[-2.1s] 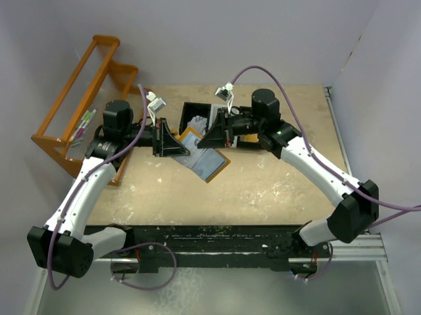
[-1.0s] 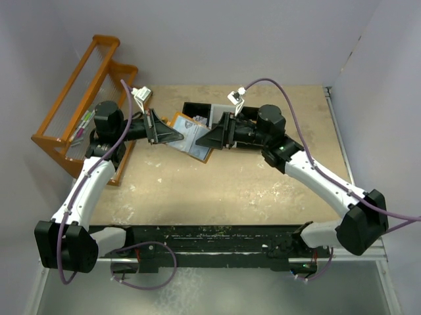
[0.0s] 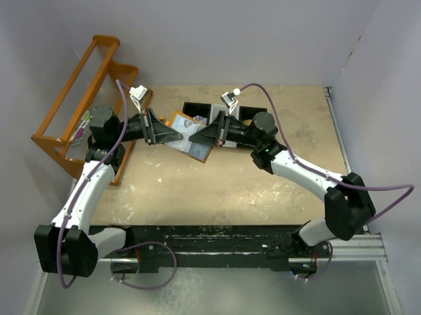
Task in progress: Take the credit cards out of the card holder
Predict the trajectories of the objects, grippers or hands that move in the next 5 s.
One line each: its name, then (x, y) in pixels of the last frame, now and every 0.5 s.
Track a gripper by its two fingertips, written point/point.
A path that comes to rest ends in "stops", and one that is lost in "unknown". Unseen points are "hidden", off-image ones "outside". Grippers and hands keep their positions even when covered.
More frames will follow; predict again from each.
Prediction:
orange card holder with blue sleeves: (189, 136) (189, 138) (180, 124) (166, 127) (168, 131) (172, 136) (174, 139) (176, 135) stops
white printed credit card: (185, 133) (188, 138) (212, 135) (209, 109) (205, 114) (201, 120) (197, 125) stops
robot's left gripper: (182, 135)/(182, 135) (182, 135)/(182, 135) (173, 125)/(173, 125) (160, 126)/(161, 126) (162, 138)/(162, 138) (164, 140)/(164, 140) (165, 138)/(165, 138) (165, 134)/(165, 134) stops
robot's right gripper: (189, 138)/(189, 138) (193, 143)/(193, 143) (215, 140)/(215, 140) (214, 112)/(214, 112) (200, 122)/(200, 122) (194, 121)/(194, 121) (196, 121)/(198, 121) (195, 118)/(207, 118) (209, 150)/(209, 142) (202, 149)/(199, 144) (201, 144)/(199, 143)

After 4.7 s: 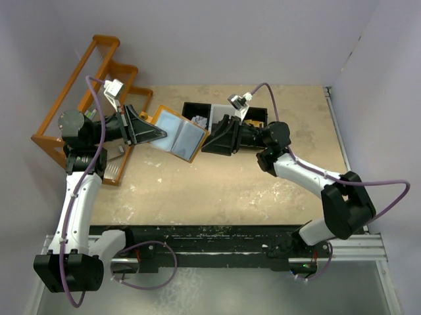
orange card holder with blue sleeves: (178, 133) (178, 134) (178, 134) (174, 132) (171, 131) (169, 134) (168, 143) (166, 146) (167, 149) (169, 152) (178, 156)
robot's left gripper: (166, 132)/(166, 132) (167, 132)/(166, 132) (167, 132)/(166, 132) (167, 132)/(167, 132) (162, 124)/(167, 130) (165, 140)/(177, 154) (163, 145)/(176, 156) (160, 147)/(172, 157) (155, 147)/(167, 155) (164, 152)/(169, 156) (171, 155)/(172, 156)
robot's right gripper: (202, 148)/(199, 144) (199, 143)/(198, 142) (193, 143)/(190, 139) (187, 142)/(186, 141) (182, 130)/(182, 129) (181, 139)/(183, 139) (170, 145)/(172, 144) (169, 147)/(171, 146) (174, 148)/(175, 147) (175, 153)/(177, 153) (186, 155)/(188, 154)

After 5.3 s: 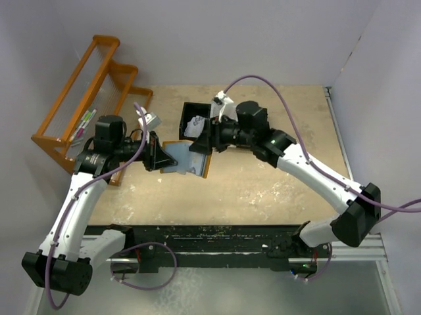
orange card holder with blue sleeves: (185, 158) (191, 166) (191, 167) (190, 169) (190, 169) (190, 162) (192, 138) (192, 116) (182, 118) (173, 121) (170, 123)
white printed credit card: (196, 161) (201, 169) (200, 170) (200, 172) (200, 172) (199, 166) (197, 144) (195, 125) (185, 130) (176, 134) (174, 136)
robot's left gripper: (177, 161)/(178, 161) (181, 167)/(181, 168) (181, 169)/(181, 169) (181, 171)/(180, 171) (181, 171)/(180, 171) (181, 168)/(180, 170) (171, 143)/(177, 158) (166, 138)/(172, 143) (167, 130)/(169, 130) (168, 132)/(168, 131) (168, 134)/(169, 134)
robot's right gripper: (190, 147)/(200, 143) (199, 155)/(202, 141) (199, 149)/(201, 131) (193, 153)/(191, 132) (194, 165)/(191, 148) (189, 163)/(189, 162) (189, 142)/(190, 142) (196, 111)/(196, 112) (179, 116)/(179, 116) (175, 118)/(176, 119) (176, 119)/(176, 120)

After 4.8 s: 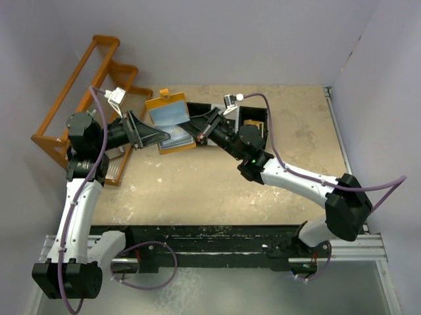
orange card holder with blue sleeves: (170, 123) (170, 123) (170, 123) (170, 126) (173, 129) (175, 126) (176, 129) (176, 133) (176, 133) (174, 126) (174, 128)
white printed credit card: (174, 136) (174, 135) (174, 135) (174, 137) (175, 139) (174, 135) (174, 138) (174, 142) (172, 142) (166, 133) (165, 132)
robot's left gripper: (168, 134)/(169, 134) (168, 135)/(169, 135) (169, 136)/(169, 136) (170, 140)/(170, 139) (169, 142)/(170, 141) (168, 140)/(169, 140) (169, 140)/(169, 140) (168, 143)/(169, 143) (168, 142)/(171, 144) (168, 134)/(169, 135) (167, 137)/(167, 137)
robot's right gripper: (175, 120)/(176, 121) (175, 119)/(175, 120) (168, 120)/(178, 116) (170, 121)/(171, 120) (177, 125)/(177, 125) (179, 121)/(179, 121) (177, 121)/(181, 124) (180, 119)/(180, 119) (186, 123)/(186, 123) (183, 116)/(183, 116) (188, 119)/(188, 119)

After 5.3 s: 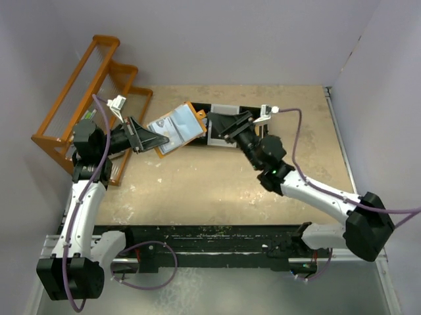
orange card holder with blue sleeves: (176, 129) (176, 134) (178, 138) (180, 140) (181, 141) (182, 142) (183, 143) (183, 143) (183, 143) (182, 141) (172, 144)
white printed credit card: (167, 134) (166, 138) (167, 141) (169, 142) (172, 143) (173, 144) (175, 146) (177, 146) (177, 146) (212, 124) (217, 112)
robot's left gripper: (168, 138)/(168, 137) (160, 138)/(162, 138) (170, 146)/(171, 146) (171, 146)/(171, 147) (173, 147)/(173, 147) (173, 148)/(173, 149) (175, 151)/(174, 151) (175, 150)/(175, 150) (175, 150)/(175, 150) (175, 149)/(176, 149) (164, 150)/(165, 151)
robot's right gripper: (208, 113)/(212, 117) (204, 107)/(209, 107) (175, 141)/(179, 140) (181, 141)/(185, 139) (179, 139)/(181, 138) (179, 137)/(179, 137) (183, 139)/(183, 139) (186, 138)/(186, 137) (183, 137)/(183, 137) (217, 117)/(217, 117) (224, 105)/(224, 105)

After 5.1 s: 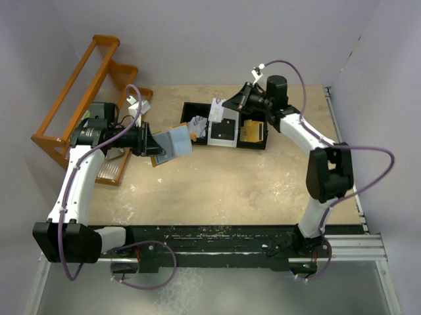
orange card holder with blue sleeves: (170, 144) (172, 142) (174, 142) (174, 142) (177, 144) (178, 145) (179, 147) (180, 149) (181, 151) (183, 149) (185, 147)
white printed credit card: (217, 110) (199, 117) (199, 123) stops
robot's right gripper: (222, 105)/(222, 105) (203, 109)/(203, 109) (198, 117)/(200, 117) (196, 109)/(207, 112) (202, 118)/(209, 114) (185, 140)/(192, 132) (181, 144)/(187, 140) (193, 140)/(193, 138) (186, 148)/(186, 147) (190, 148)/(190, 148) (193, 145)/(193, 145)

